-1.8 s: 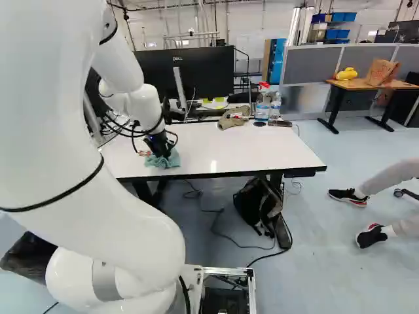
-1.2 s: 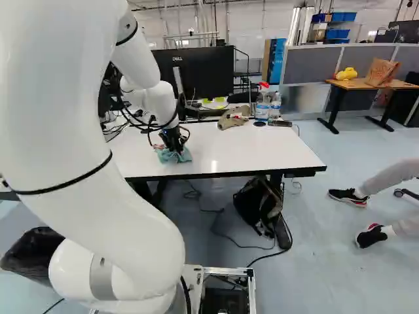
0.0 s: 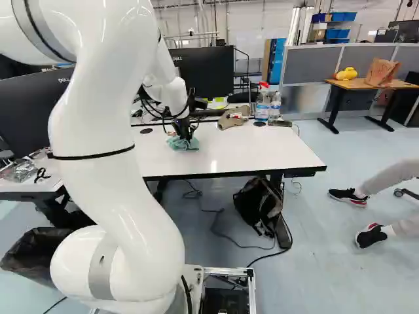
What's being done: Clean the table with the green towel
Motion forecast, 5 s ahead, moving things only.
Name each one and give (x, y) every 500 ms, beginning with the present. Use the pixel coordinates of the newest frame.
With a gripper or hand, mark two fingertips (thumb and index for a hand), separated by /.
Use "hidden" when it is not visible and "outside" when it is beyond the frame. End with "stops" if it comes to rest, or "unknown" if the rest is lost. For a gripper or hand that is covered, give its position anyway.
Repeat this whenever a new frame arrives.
green towel: (183, 143) (179, 139) (173, 139) (165, 141) (157, 144) (150, 149) (148, 152) (150, 155) (154, 157) (159, 157) (168, 158)
robot's right gripper: (188, 143)/(191, 144) (183, 140)/(186, 141) (174, 141)/(177, 142) (165, 144)/(168, 144) (156, 148)/(159, 148) (150, 153)/(153, 153) (150, 158)/(153, 158) (154, 161)/(158, 161) (156, 156)/(159, 157) (165, 154)/(168, 154) (175, 154)/(179, 155)

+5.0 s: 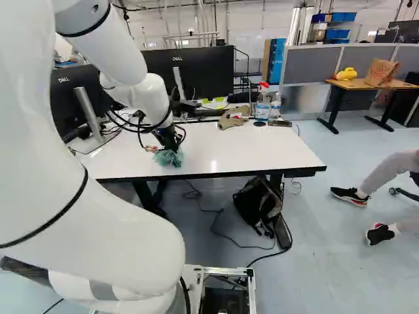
green towel: (168, 158) (173, 157) (175, 149) (176, 137) (172, 133) (167, 131) (163, 132) (163, 136) (163, 139) stops
human hand: outside (415, 150)/(412, 157) (408, 152)/(404, 159) (406, 158)/(401, 165) (405, 161)/(400, 167) stops
robot's right gripper: (175, 154)/(179, 155) (179, 154)/(183, 155) (180, 144)/(183, 146) (179, 134)/(182, 135) (176, 129)/(179, 130) (170, 127)/(173, 127) (166, 127)/(168, 128) (166, 133)/(169, 134) (168, 139)/(170, 139) (167, 141)/(170, 141) (171, 141)/(173, 142)

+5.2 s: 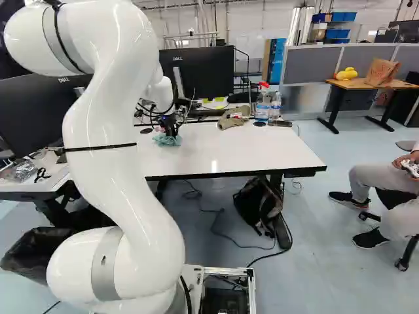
robot's right gripper: (174, 140)/(177, 141) (179, 136)/(181, 137) (175, 134)/(177, 135) (168, 137)/(170, 138) (162, 142)/(165, 142) (165, 144)/(168, 145) (174, 142)/(177, 143) (179, 138)/(181, 139) (178, 134)/(180, 135) (172, 133)/(175, 134) (169, 133)/(172, 133)

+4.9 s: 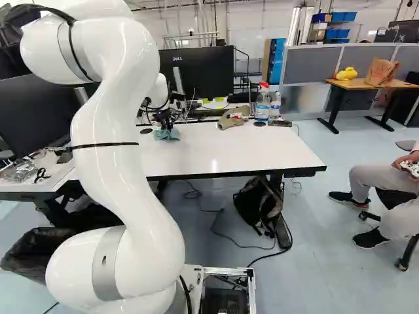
green towel: (167, 134) (168, 136) (171, 139) (176, 142) (181, 142) (184, 141) (188, 140) (198, 133) (208, 129) (217, 127) (228, 125)
robot's right gripper: (169, 133)/(172, 134) (170, 133)/(173, 134) (175, 136)/(178, 137) (181, 140)/(184, 141) (187, 143)/(190, 144) (187, 143)/(190, 144) (191, 138)/(194, 139) (201, 129)/(204, 131) (211, 125)/(214, 126) (221, 124)/(224, 125) (232, 122)/(234, 123)

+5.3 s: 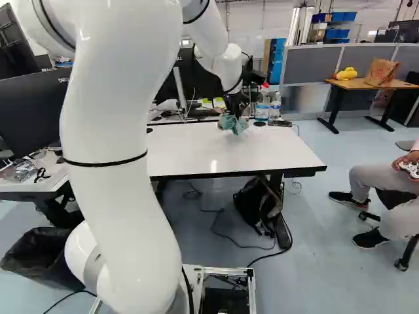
green towel: (233, 124) (243, 121) (248, 122) (248, 134) stops
robot's right gripper: (237, 120)/(240, 122) (246, 118)/(249, 119) (253, 115)/(256, 116) (248, 111)/(262, 118) (242, 108)/(263, 119) (234, 110)/(254, 121) (226, 113)/(247, 124) (218, 116)/(240, 127) (211, 119)/(234, 130) (211, 120)/(234, 131) (210, 123)/(233, 134)

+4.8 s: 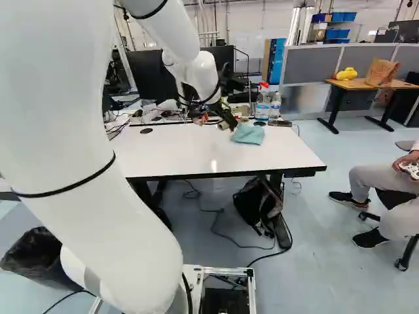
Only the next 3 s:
robot's right gripper: (211, 122)/(234, 133) (209, 126)/(233, 135) (205, 132)/(230, 139) (198, 138)/(224, 143) (190, 143)/(217, 146) (183, 147)/(212, 149) (180, 150)/(208, 150)

